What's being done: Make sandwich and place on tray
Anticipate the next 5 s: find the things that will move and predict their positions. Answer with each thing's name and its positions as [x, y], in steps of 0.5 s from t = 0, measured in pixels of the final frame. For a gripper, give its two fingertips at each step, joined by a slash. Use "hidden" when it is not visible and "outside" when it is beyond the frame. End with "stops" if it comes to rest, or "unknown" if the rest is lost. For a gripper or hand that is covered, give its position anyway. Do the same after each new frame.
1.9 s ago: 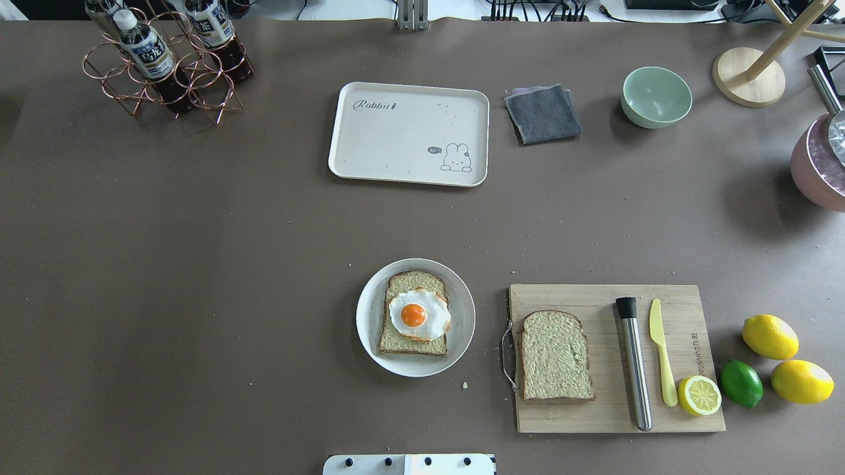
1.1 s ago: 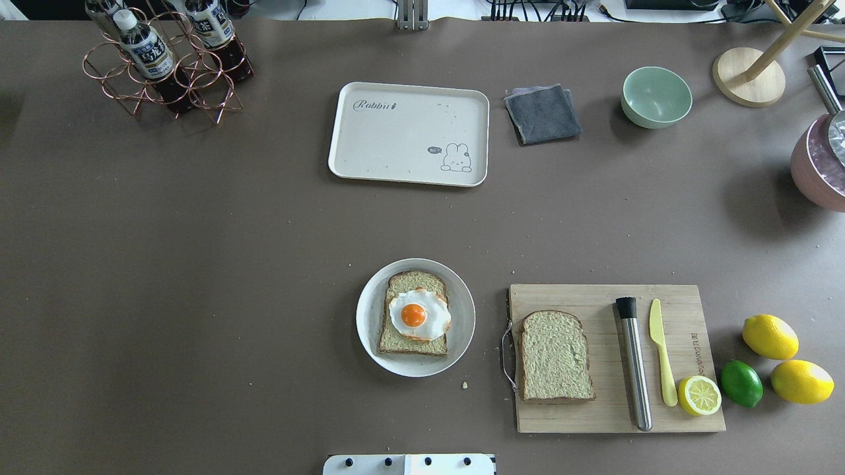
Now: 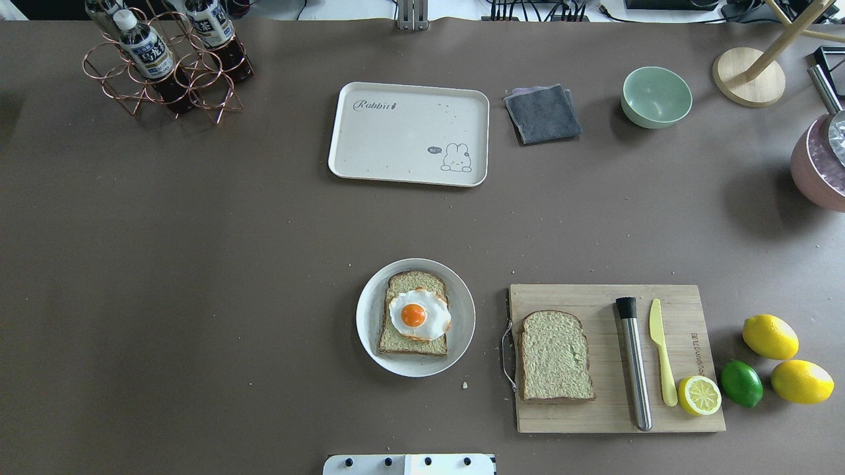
robot's left gripper: outside outside outside outside outside outside outside outside outside outside/[4, 153] [23, 185]/[74, 174]
robot's right gripper: outside outside outside outside outside outside outside outside [797, 181]/outside [683, 198]/[730, 200] [602, 251]/[649, 254]

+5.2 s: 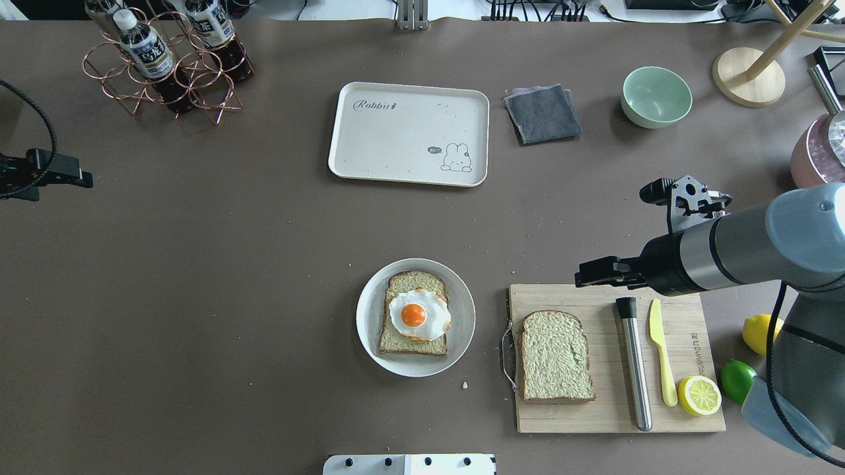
plain bread slice: [556, 356] [556, 356] [556, 356] [556, 356] [557, 356] [551, 353] [542, 344] [510, 325] [444, 309] [410, 311] [413, 312]
robot's left gripper: [42, 194]/[92, 182] [65, 202]/[115, 190] stops
robot's right gripper: [576, 285]/[624, 287] [555, 345]/[603, 345] [566, 360]/[599, 359] [567, 362]/[600, 361] [575, 362]/[587, 362] [576, 357]/[579, 357] [562, 338]/[565, 338] [499, 315]/[501, 315] [448, 315]/[451, 315] [434, 312]/[436, 313] [440, 318]/[442, 319]

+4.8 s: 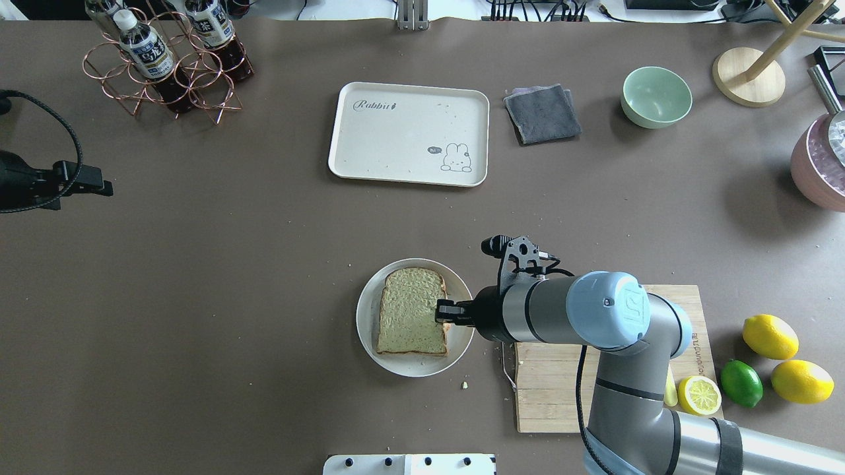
robot's left gripper: [61, 202]/[110, 190] [63, 201]/[112, 189] [76, 196]/[125, 183] [155, 206]/[201, 188] [248, 246]/[294, 228] [288, 292]/[330, 279] [330, 327]/[352, 321] [348, 328]/[368, 323] [350, 322]/[369, 317] [350, 321]/[367, 316] [359, 319]/[362, 318]
robot's right gripper: [438, 316]/[440, 316] [436, 313]/[449, 314] [435, 287]/[477, 294] [524, 235]/[565, 250] [640, 213]/[680, 231] [692, 219]/[731, 235] stops

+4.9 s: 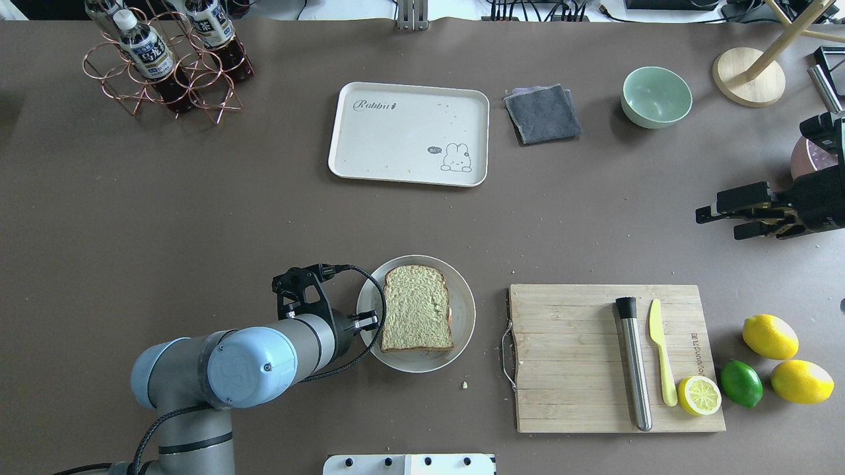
plain bread slice: [416, 307] [421, 282] [424, 246] [415, 156] [410, 115] [415, 122] [411, 124] stops
round white plate: [416, 314] [420, 288] [423, 253] [415, 160] [410, 119] [414, 126] [409, 127] stops
bread slice with egg topping: [416, 310] [421, 287] [424, 253] [416, 163] [412, 123] [416, 129] [412, 131] stops
robot's left gripper: [357, 320]/[364, 318] [365, 302]/[366, 301] [359, 249]/[360, 248] [364, 175]/[365, 174] [365, 146]/[365, 145] [374, 159]/[375, 158] [368, 159]/[369, 158] [357, 157]/[374, 139] [326, 167]/[356, 132] [222, 169]/[269, 143] [53, 118]/[116, 107]
robot's right gripper: [697, 218]/[734, 234] [696, 218]/[733, 233] [696, 218]/[733, 234] [696, 219]/[732, 234] [697, 219]/[734, 234] [700, 220]/[737, 235] [701, 220]/[738, 235] [699, 218]/[736, 234] [699, 216]/[736, 232] [723, 210]/[760, 228] [794, 199]/[837, 213]

